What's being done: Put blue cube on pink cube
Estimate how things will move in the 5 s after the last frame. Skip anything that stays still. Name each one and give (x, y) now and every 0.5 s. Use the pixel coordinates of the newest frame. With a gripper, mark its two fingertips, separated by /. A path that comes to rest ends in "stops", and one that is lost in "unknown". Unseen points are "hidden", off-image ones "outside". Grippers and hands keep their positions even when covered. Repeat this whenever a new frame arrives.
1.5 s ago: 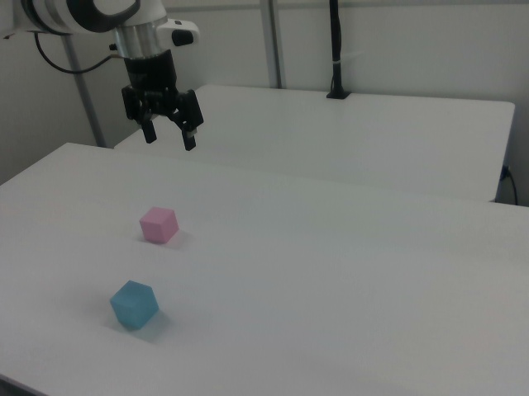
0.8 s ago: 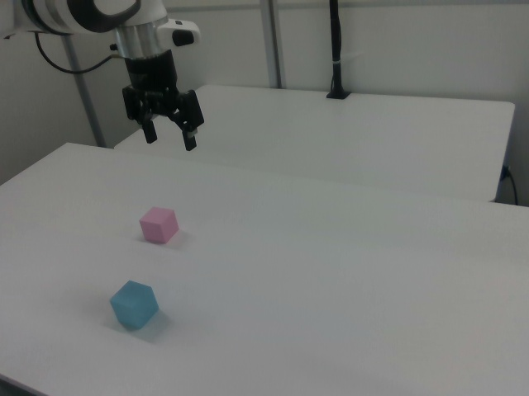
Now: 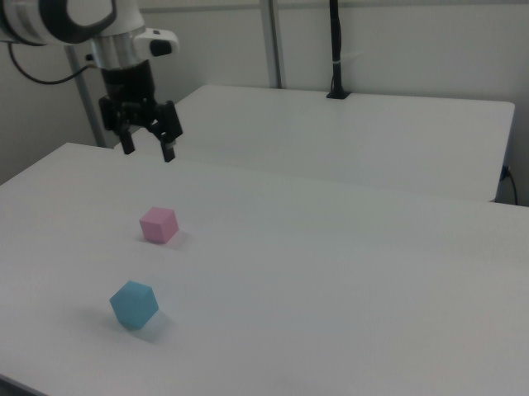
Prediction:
blue cube: (134, 304) (134, 304) (134, 304) (134, 304) (134, 304) (133, 303) (129, 282) (125, 262) (122, 227) (122, 177) (142, 169)
gripper: (169, 161)/(132, 154) (129, 189)/(90, 182) (128, 207)/(89, 199) (139, 253)/(102, 246) (145, 296)/(112, 286) (148, 306)/(116, 296) (147, 313)/(126, 306) (143, 304)/(123, 297) (131, 226)/(108, 221) (137, 186)/(114, 183) (159, 174)/(138, 172)

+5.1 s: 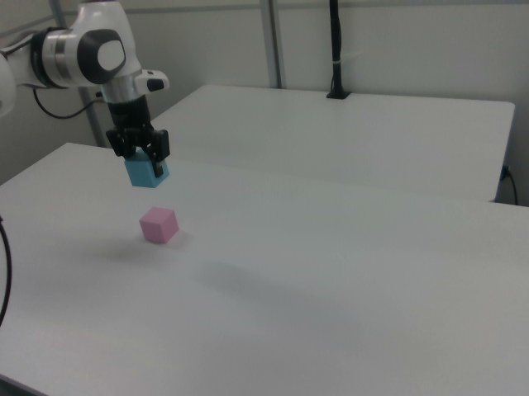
blue cube: (146, 167) (149, 178) (151, 188) (152, 195) (152, 199) (151, 203) stops
gripper: (159, 176)/(139, 174) (155, 194)/(137, 192) (162, 199)/(144, 196) (162, 206)/(145, 203) (162, 211)/(145, 208) (166, 210)/(139, 205) (159, 186)/(131, 181) (156, 180)/(127, 176) (163, 159)/(130, 156) (176, 149)/(139, 145) (173, 150)/(136, 145)

